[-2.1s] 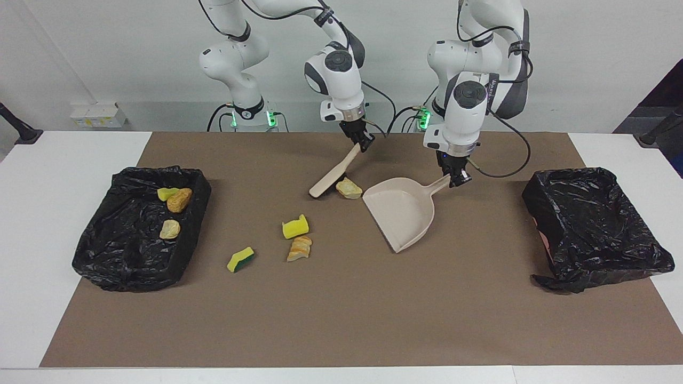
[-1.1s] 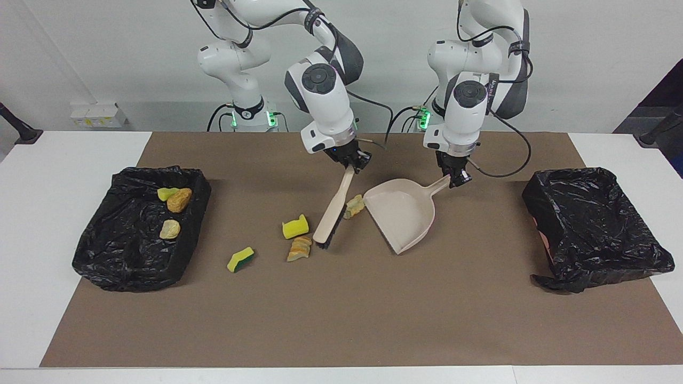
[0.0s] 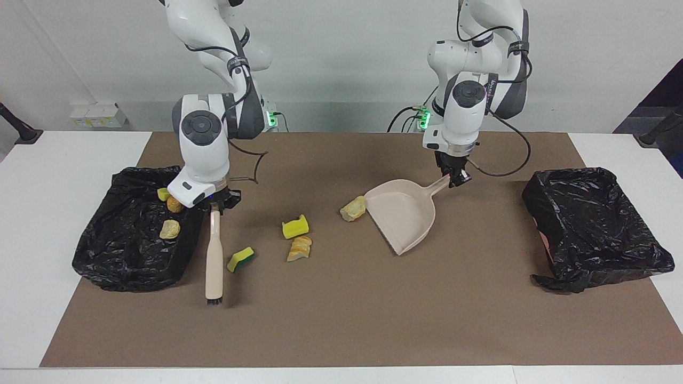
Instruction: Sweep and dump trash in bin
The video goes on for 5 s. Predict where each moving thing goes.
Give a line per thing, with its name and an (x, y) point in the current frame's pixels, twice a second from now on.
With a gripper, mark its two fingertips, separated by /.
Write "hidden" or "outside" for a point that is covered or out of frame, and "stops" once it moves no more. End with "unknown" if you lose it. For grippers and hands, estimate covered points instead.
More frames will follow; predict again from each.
beige hand brush: (215, 258) (238, 251) (294, 240) (341, 224) (366, 209) (379, 195) (366, 190) (325, 200) (291, 206) (303, 206) (339, 204)
beige dustpan: (403, 211) (393, 208) (399, 207) (400, 207) (399, 207) (398, 207) (396, 207) (389, 205) stops
yellow sponge piece: (296, 226) (296, 226) (314, 213) (324, 208) (327, 207) (327, 207) (327, 207) (327, 207) (327, 207) (333, 206) (355, 203)
yellow and green sponge piece: (241, 259) (254, 254) (305, 237) (351, 225) (377, 210) (395, 194) (403, 210) (398, 208) stops
pale bread chunk: (353, 208) (348, 209) (349, 209) (356, 203) (367, 196) (376, 190) (383, 195) (372, 194) stops
orange-crusted bread chunk: (299, 249) (299, 249) (325, 241) (360, 229) (378, 212) (386, 192) (388, 205) (381, 207) stops
robot's left gripper: (445, 180)/(451, 187) (435, 177)/(440, 183) (441, 174)/(447, 180) (440, 173)/(446, 179) (439, 173)/(445, 179) (439, 173)/(445, 179) (438, 173)/(444, 179) (431, 172)/(437, 178) (430, 172)/(435, 178) (428, 171)/(434, 177) (424, 170)/(430, 176)
robot's right gripper: (211, 213)/(221, 213) (229, 210)/(238, 209) (281, 201)/(289, 199) (322, 189)/(330, 186) (350, 172)/(357, 169) (353, 164)/(360, 161) (347, 156)/(354, 152) (310, 165)/(318, 163) (278, 170)/(286, 169) (296, 167)/(304, 167) (333, 169)/(340, 167)

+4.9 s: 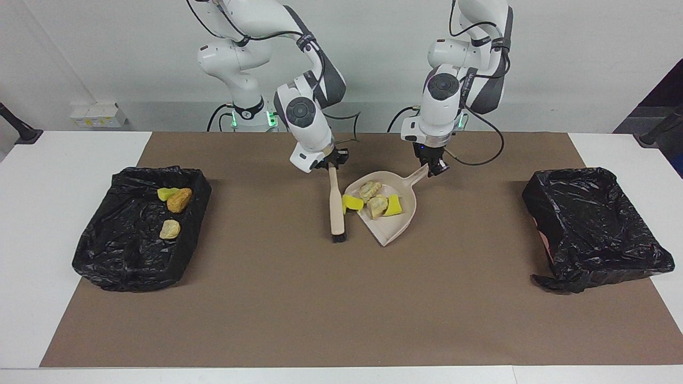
beige hand brush: (336, 205) (360, 195) (369, 192) (377, 187) (378, 178) (371, 167) stops
beige dustpan: (383, 203) (399, 210) (415, 214) (430, 214) (455, 211) (509, 206) (578, 195) (627, 192) (639, 198) (651, 202) (657, 200)
yellow sponge piece: (352, 203) (375, 204) (388, 208) (401, 211) (426, 212) (480, 212) (548, 200) (587, 192) (597, 199) (583, 210) (581, 211)
yellow and green sponge piece: (393, 206) (418, 216) (435, 218) (449, 217) (474, 213) (527, 205) (594, 193) (651, 192) (665, 202) (649, 212) (636, 212)
pale bread chunk: (370, 190) (390, 195) (403, 200) (415, 201) (439, 201) (490, 197) (554, 187) (601, 180) (616, 188) (605, 203) (604, 206)
orange-crusted bread chunk: (377, 206) (402, 214) (419, 219) (433, 218) (458, 216) (513, 212) (580, 200) (626, 195) (638, 205) (624, 219) (617, 228)
robot's left gripper: (424, 170)/(430, 176) (430, 171)/(438, 177) (444, 173)/(452, 178) (449, 168)/(458, 173) (463, 164)/(472, 169) (505, 153)/(515, 156) (567, 142)/(578, 144) (643, 137)/(656, 140) (682, 142)/outside outside outside
robot's right gripper: (329, 169)/(337, 168) (350, 162)/(357, 159) (355, 160)/(363, 158) (361, 158)/(368, 155) (358, 150)/(366, 147) (360, 136)/(367, 135) (364, 135)/(371, 134) (361, 139)/(367, 138) (360, 139)/(368, 139) (359, 142)/(374, 141) (344, 153)/(370, 154)

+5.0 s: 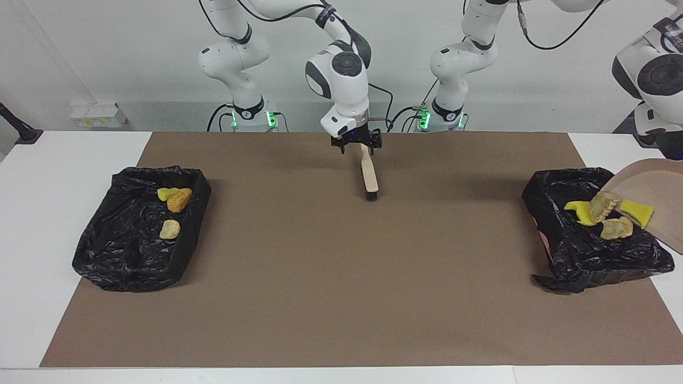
beige dustpan: (657, 199) (671, 184) (645, 201) (604, 223) (531, 228) (439, 226) (396, 244) (382, 254) (371, 264) (364, 268) (364, 268)
yellow sponge piece: (581, 211) (597, 216) (584, 213) hidden (584, 213) stops
yellow and green sponge piece: (636, 212) (644, 220) hidden hidden (650, 227) stops
robot's left gripper: outside outside outside (614, 155)/(630, 158) (524, 163)/(537, 164) (422, 166)/(434, 166) (376, 188)/(386, 188) (354, 204)/(364, 204) (358, 215)/(368, 216) (358, 218)/(379, 219) (388, 200)/(419, 200)
robot's right gripper: (343, 153)/(369, 155) (293, 149)/(324, 150) (240, 144)/(275, 147) (208, 137)/(247, 141) (192, 134)/(231, 137) stops

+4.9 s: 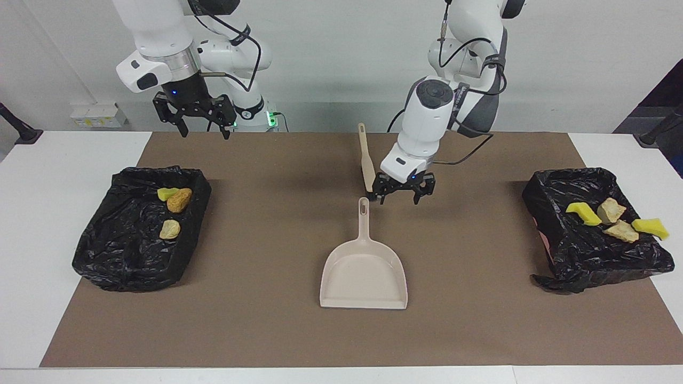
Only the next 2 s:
robot's left gripper: (382, 203)/(413, 203) (433, 179)/(467, 179) (487, 177)/(520, 175) (516, 164)/(550, 162) (524, 134)/(560, 133)

